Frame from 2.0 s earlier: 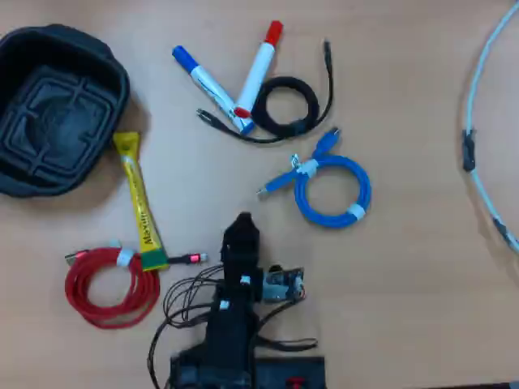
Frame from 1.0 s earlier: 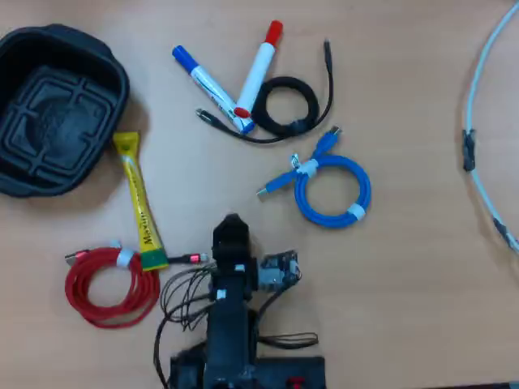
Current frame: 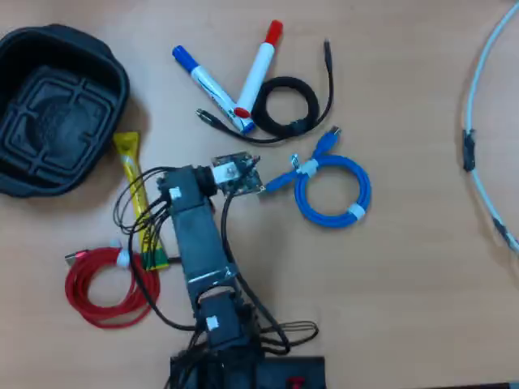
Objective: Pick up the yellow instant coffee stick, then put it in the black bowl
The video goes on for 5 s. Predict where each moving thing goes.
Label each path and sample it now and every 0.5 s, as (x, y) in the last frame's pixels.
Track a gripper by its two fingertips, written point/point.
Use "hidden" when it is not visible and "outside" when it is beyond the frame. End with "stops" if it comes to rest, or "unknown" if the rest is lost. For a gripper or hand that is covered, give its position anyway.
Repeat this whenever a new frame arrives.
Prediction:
yellow instant coffee stick: (141, 202) (141, 202) (141, 202) (141, 202) (141, 202) (141, 202) (141, 202) (141, 202) (146, 201) (153, 201) (168, 204)
gripper: (188, 198)/(196, 215) (150, 191)/(174, 204) (112, 202)/(166, 210) (112, 229)/(162, 217) (114, 231)/(160, 213) (105, 213)/(151, 196) (111, 210)/(156, 195) (115, 211)/(159, 196) (148, 204)/(156, 201) (154, 205)/(155, 205) (173, 205)/(174, 205)

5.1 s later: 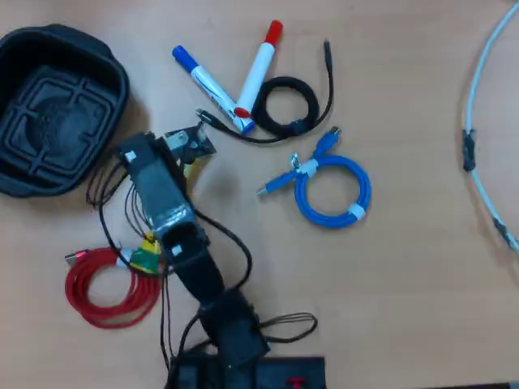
yellow instant coffee stick: (171, 205) (159, 199) (110, 197) (66, 182) (27, 136) (36, 134) (45, 132) (54, 130) (56, 131) (67, 135) (73, 137)
gripper: (175, 204)/(176, 204) (162, 197)/(163, 198) (115, 189)/(116, 190) (62, 162)/(63, 162) (10, 112)/(11, 112) (21, 92)/(21, 92) (42, 98)/(42, 98) (52, 107)/(63, 117) (49, 106)/(69, 124) (56, 119)/(78, 136) (45, 122)/(70, 138)

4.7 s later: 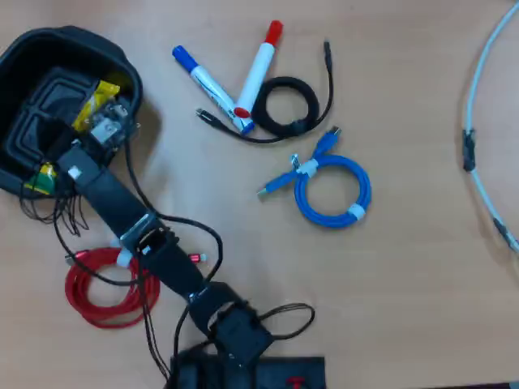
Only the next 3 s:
gripper: (42, 119)/(66, 136) (52, 134)/(78, 147) (42, 147)/(66, 157) (120, 168)/(136, 183) (182, 205)/(192, 221) (228, 221)/(227, 238) (235, 245)/(233, 260)

